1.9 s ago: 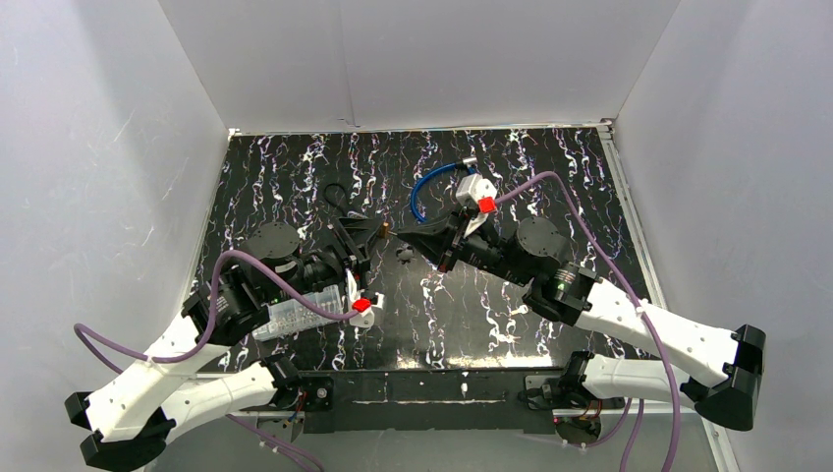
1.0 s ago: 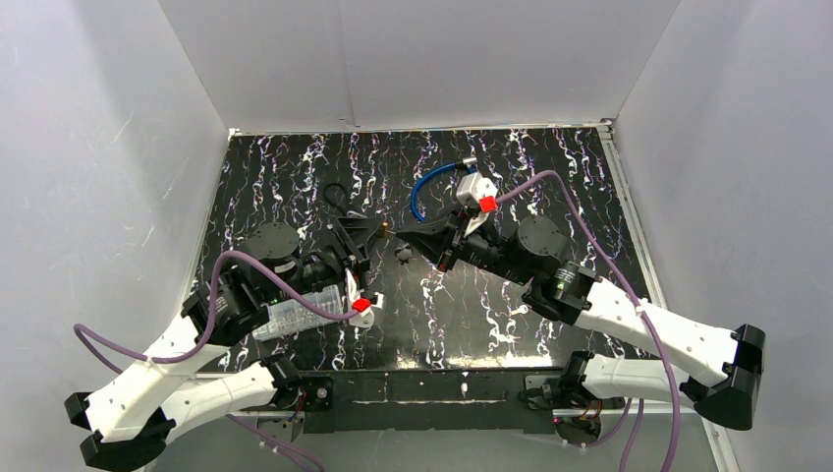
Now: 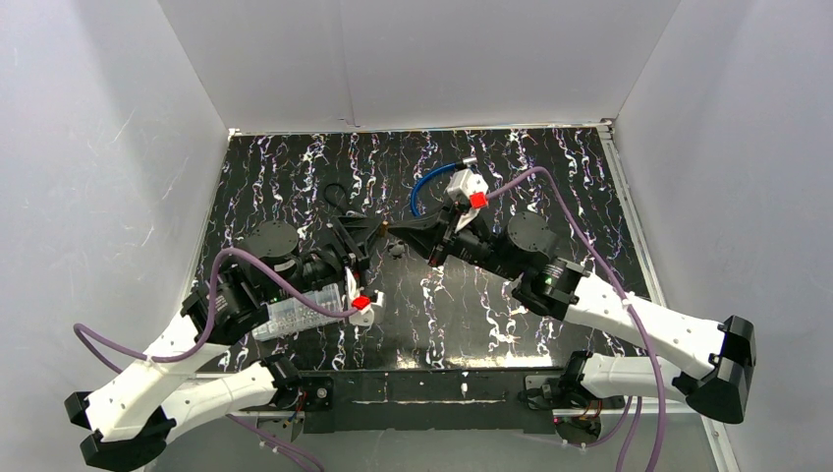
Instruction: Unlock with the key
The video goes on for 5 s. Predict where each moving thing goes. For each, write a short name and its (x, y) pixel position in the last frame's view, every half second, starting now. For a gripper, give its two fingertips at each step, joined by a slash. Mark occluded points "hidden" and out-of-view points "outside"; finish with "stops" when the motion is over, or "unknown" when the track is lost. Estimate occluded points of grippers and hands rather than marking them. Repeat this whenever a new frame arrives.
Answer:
right gripper: (389, 226)/(391, 231) (405, 222)/(400, 236) (420, 219)/(409, 241) (407, 223)/(400, 241) (393, 231)/(393, 237) (393, 231)/(393, 236) (394, 227)/(394, 232) (409, 214)/(407, 228) (417, 202)/(413, 229) (394, 216)/(391, 248) (384, 226)/(381, 246)

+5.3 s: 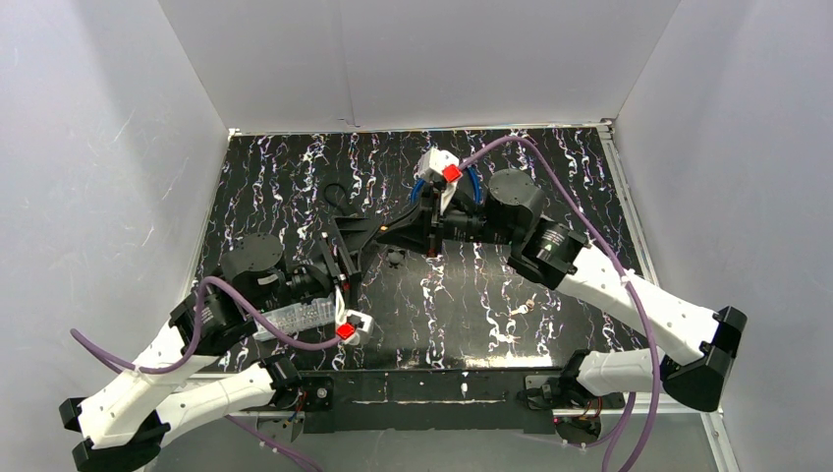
brass padlock: (374, 228) (387, 231) (392, 240) (398, 247) (401, 242) (411, 229) (451, 196) hidden (498, 240) (487, 241) (480, 239)
bunch of black-headed keys: (394, 253) (414, 254) (422, 262) (425, 268) (425, 267) (429, 257) (462, 218) hidden (505, 254) stops
left gripper: (381, 219)/(379, 243) (364, 196)/(368, 241) (375, 222)/(374, 244) (385, 239)/(384, 250) (386, 234)/(384, 245) (389, 218)/(387, 238) (377, 210)/(380, 236) (367, 213)/(371, 235) stops
right gripper: (381, 227)/(377, 239) (400, 231)/(396, 240) (405, 240)/(400, 249) (407, 246)/(402, 256) (408, 243)/(405, 253) (418, 230)/(415, 239) (455, 193)/(453, 200) (497, 207)/(500, 217) (499, 230)/(505, 240) (485, 237)/(492, 247) (474, 231)/(492, 249)

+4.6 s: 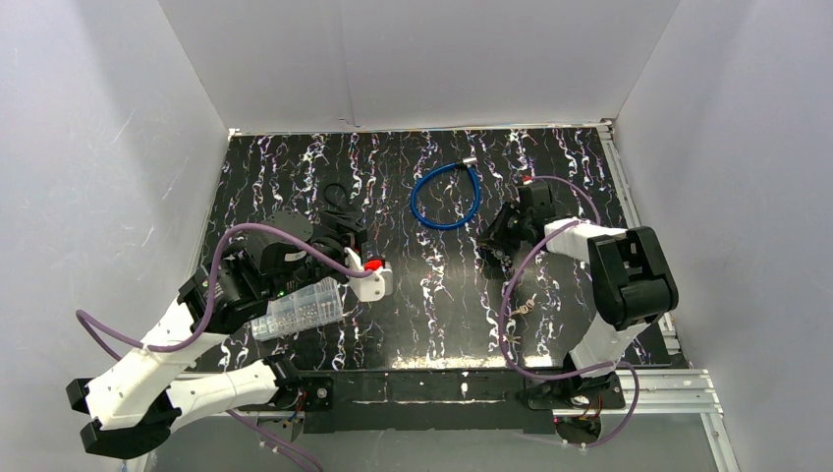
brass padlock: (484, 241) (480, 239) (480, 239) (480, 239) (480, 239) (480, 239) (481, 242) (482, 246) (487, 256) hidden (488, 264)
blue cable lock: (445, 196) (445, 196) (445, 196) (445, 196) (445, 196) (445, 196) (444, 202) (442, 208) (437, 224) (431, 252) (431, 252)
left gripper: (362, 216)/(366, 239) (362, 215)/(366, 238) (360, 212)/(359, 236) (353, 216)/(319, 248) (350, 223)/(316, 260) (348, 229)/(313, 272) (354, 225)/(324, 254) (361, 219)/(336, 235) (367, 215)/(348, 219) (370, 218)/(351, 222) (371, 229)/(353, 229)
right gripper: (482, 237)/(489, 248) (477, 227)/(495, 245) (480, 211)/(497, 224) (431, 197)/(444, 202) (424, 210)/(438, 215) (417, 223)/(431, 229) (420, 230)/(433, 235) (423, 235)/(435, 241) (423, 252)/(435, 256) (421, 281)/(434, 284) (438, 262)/(455, 265)

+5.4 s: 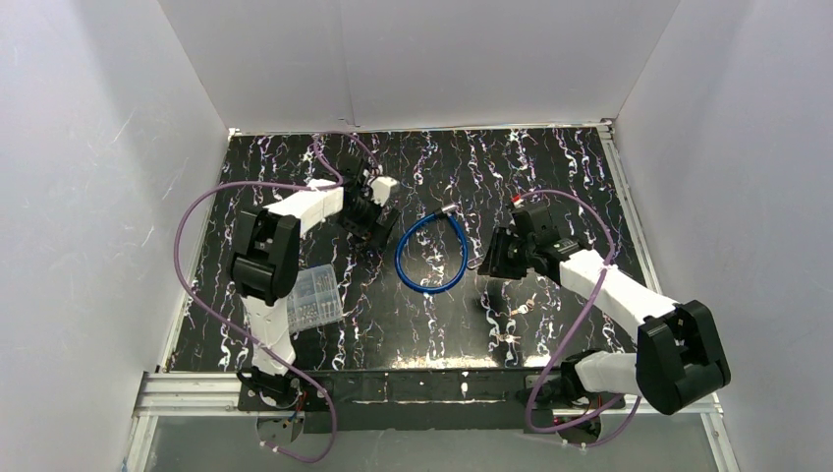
small black cable lock: (358, 232) (358, 248) (359, 261) stops
small silver keys: (522, 308) (522, 308) (522, 308) (522, 308) (522, 308) (522, 308) (522, 308) (520, 305) (511, 289) (489, 268) (454, 255)
left gripper: (383, 249)/(366, 243) (385, 266)/(368, 258) (388, 244)/(362, 236) (368, 257)/(345, 253) (362, 262)/(339, 259) (360, 265)/(336, 262) (357, 268)/(332, 265) (357, 269)/(332, 266) (362, 269)/(334, 270) (375, 265)/(348, 273) (387, 252)/(374, 269)
right gripper: (479, 272)/(495, 278) (485, 278)/(497, 283) (487, 269)/(498, 274) (505, 276)/(519, 285) (512, 284)/(525, 292) (517, 292)/(528, 299) (521, 300)/(531, 306) (521, 298)/(527, 302) (515, 282)/(519, 286) (493, 260)/(496, 264) (458, 245)/(459, 249)

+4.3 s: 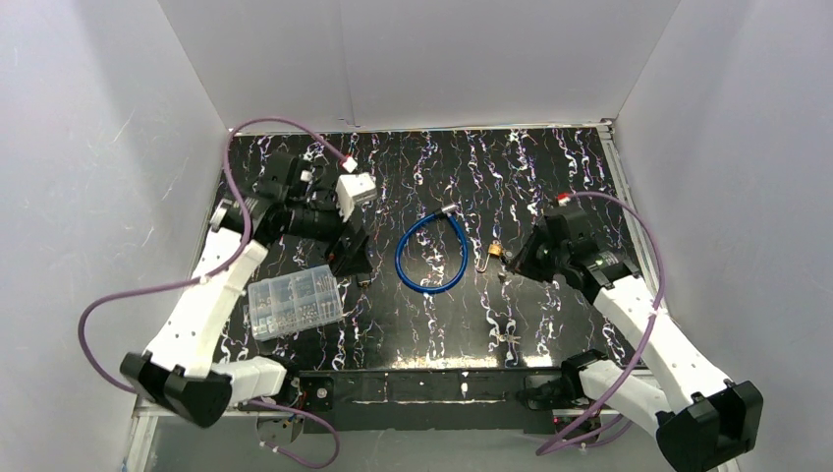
small silver keys: (502, 274) (468, 260) (434, 247) (406, 237) (407, 239) (407, 239) (403, 240) (406, 248) (403, 260) (397, 265) hidden
left gripper: (370, 270)/(337, 275) (382, 257)/(363, 271) (395, 244)/(389, 267) (405, 234)/(410, 261) (406, 239)/(409, 250) (404, 241)/(405, 246) (397, 240)/(397, 245) (399, 244)/(399, 251) (398, 259)/(397, 265) (395, 265)/(393, 271) (393, 267)/(392, 272)
right gripper: (508, 266)/(510, 270) (472, 251)/(474, 255) (436, 236)/(438, 240) (407, 224)/(409, 228) (407, 223)/(408, 228) (410, 225)/(411, 231) (419, 229)/(418, 237) (424, 230)/(422, 239) (412, 242)/(408, 258) (399, 254)/(397, 265) (395, 261)/(395, 268)

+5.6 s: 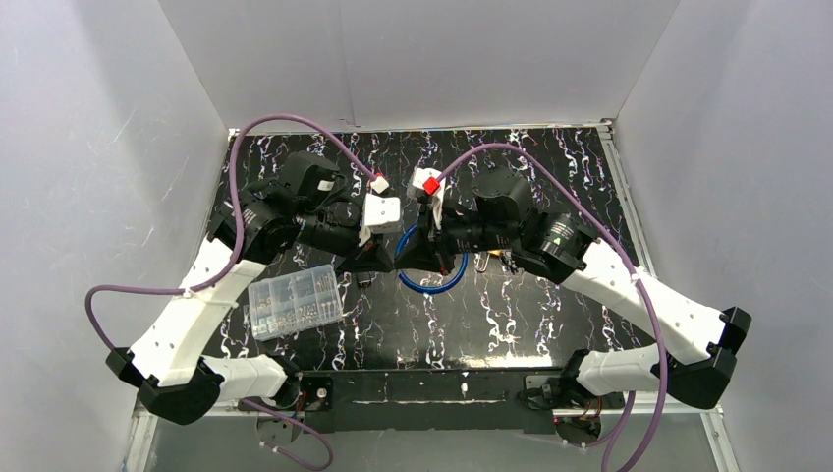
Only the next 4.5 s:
small silver keys: hidden (409, 265) (404, 259) (401, 257) (400, 257) (403, 253) (398, 254) hidden (384, 257) (402, 241)
left gripper: (393, 265)/(392, 270) (385, 249)/(385, 279) (393, 248)/(392, 270) (396, 251)/(395, 263) (397, 250)/(395, 266) (396, 251)/(395, 259) (393, 252)/(391, 257) (364, 275)/(363, 281) (377, 248)/(376, 254) (392, 231)/(391, 237)
right gripper: (396, 261)/(396, 266) (408, 259)/(408, 264) (406, 252)/(406, 257) (403, 249)/(403, 254) (401, 250)/(401, 255) (406, 243)/(400, 259) (430, 229)/(420, 259) (447, 221)/(433, 249) (449, 215)/(435, 241) (428, 229)/(416, 259)

